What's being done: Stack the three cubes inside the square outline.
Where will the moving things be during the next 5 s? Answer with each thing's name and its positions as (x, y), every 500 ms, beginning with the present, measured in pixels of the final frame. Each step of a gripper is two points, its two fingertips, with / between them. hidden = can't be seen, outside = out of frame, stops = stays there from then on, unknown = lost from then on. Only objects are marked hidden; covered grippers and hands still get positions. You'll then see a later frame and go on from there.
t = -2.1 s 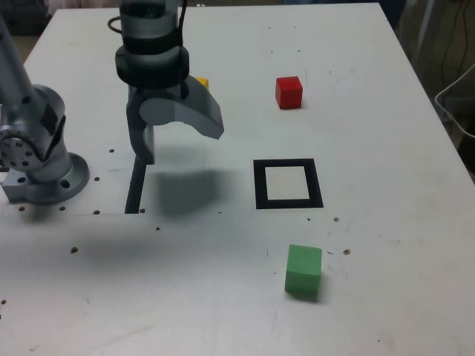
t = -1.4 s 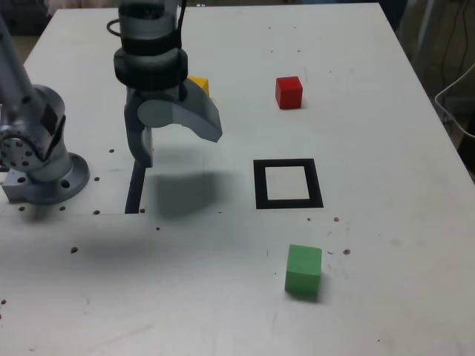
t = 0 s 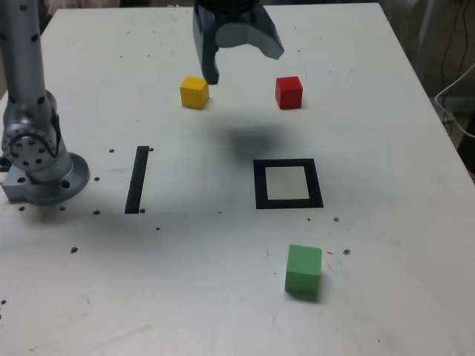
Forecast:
red cube: (289, 93) (289, 93) (289, 93) (289, 93) (289, 93) (289, 93) (288, 93) (282, 89) (283, 109) (283, 146) (282, 166)
gripper: (273, 70)/(214, 74) (300, 60)/(248, 68) (305, 66)/(257, 72) (314, 85)/(269, 88) (306, 93)/(272, 95) (300, 94)/(277, 95) (297, 94)/(277, 96) (296, 85)/(275, 86) (300, 111)/(275, 112) (299, 146)/(273, 147) (297, 166)/(272, 166)

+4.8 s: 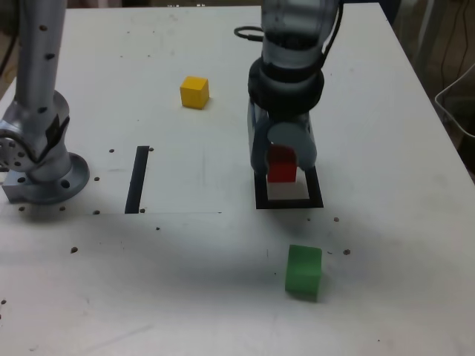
red cube: (281, 163) (284, 169) (286, 175) (287, 175) (288, 176) (289, 176) hidden (289, 176) stops
gripper: (296, 163)/(270, 163) (299, 170)/(273, 170) (312, 171)/(274, 171) (331, 169)/(268, 168) (327, 163)/(264, 162) (323, 174)/(251, 167) (328, 206)/(251, 196) (326, 210)/(249, 198) (309, 145)/(241, 140) (277, 105)/(214, 98) (244, 79)/(185, 69)

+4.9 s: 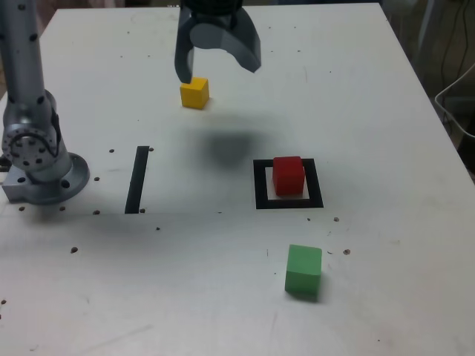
gripper: (251, 83)/(191, 73) (220, 62)/(164, 51) (216, 74)/(166, 63) (220, 95)/(173, 83) (213, 103)/(178, 92) (212, 102)/(183, 94) (207, 101)/(182, 94) (203, 93)/(182, 87) (234, 102)/(183, 88) (234, 101)/(182, 87) (236, 76)/(180, 64)

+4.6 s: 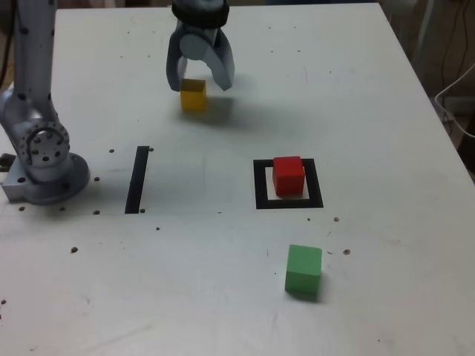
yellow cube: (194, 95) (193, 95) (193, 95) (193, 96) (196, 94) (199, 92) (203, 85) (206, 78) (235, 79) (257, 108) (273, 126)
gripper: (234, 98)/(182, 85) (232, 79)/(176, 67) (222, 91)/(167, 80) (220, 103)/(173, 93) (219, 105)/(187, 100) (204, 99)/(188, 97) (199, 97)/(188, 96) (211, 83)/(200, 81) (239, 84)/(227, 82) (257, 114)/(244, 113) (280, 133)/(267, 131)

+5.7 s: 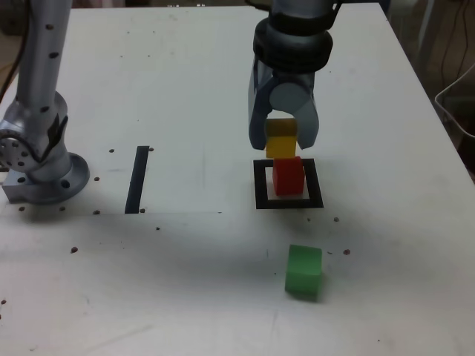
yellow cube: (281, 138) (283, 144) (287, 151) (289, 153) (289, 154) (289, 154) (289, 154) hidden hidden hidden (289, 154)
gripper: (282, 143)/(269, 141) (285, 149)/(270, 147) (289, 156)/(274, 154) (303, 160)/(275, 157) (338, 162)/(273, 154) (340, 156)/(272, 148) (335, 163)/(262, 153) (330, 202)/(252, 188) (344, 255)/(267, 237) (341, 277)/(274, 261) (320, 270)/(279, 260)

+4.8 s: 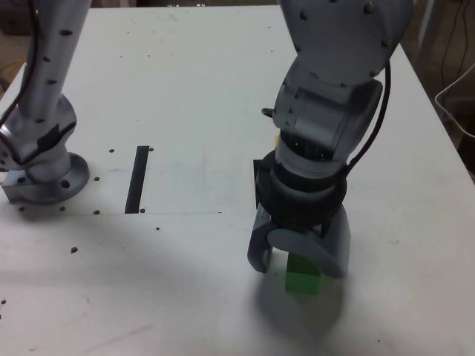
green cube: (304, 270) (301, 268) (294, 256) (290, 222) (290, 159) (292, 121) (292, 124) (290, 128) (292, 135) stops
gripper: (321, 270)/(275, 259) (304, 270)/(282, 264) (288, 262)/(282, 260) (283, 222)/(280, 222) (277, 141)/(273, 141) (286, 118)/(283, 118) (283, 120)/(279, 120) (296, 129)/(281, 128) (341, 137)/(277, 134) (341, 127)/(270, 124) (307, 106)/(235, 104)

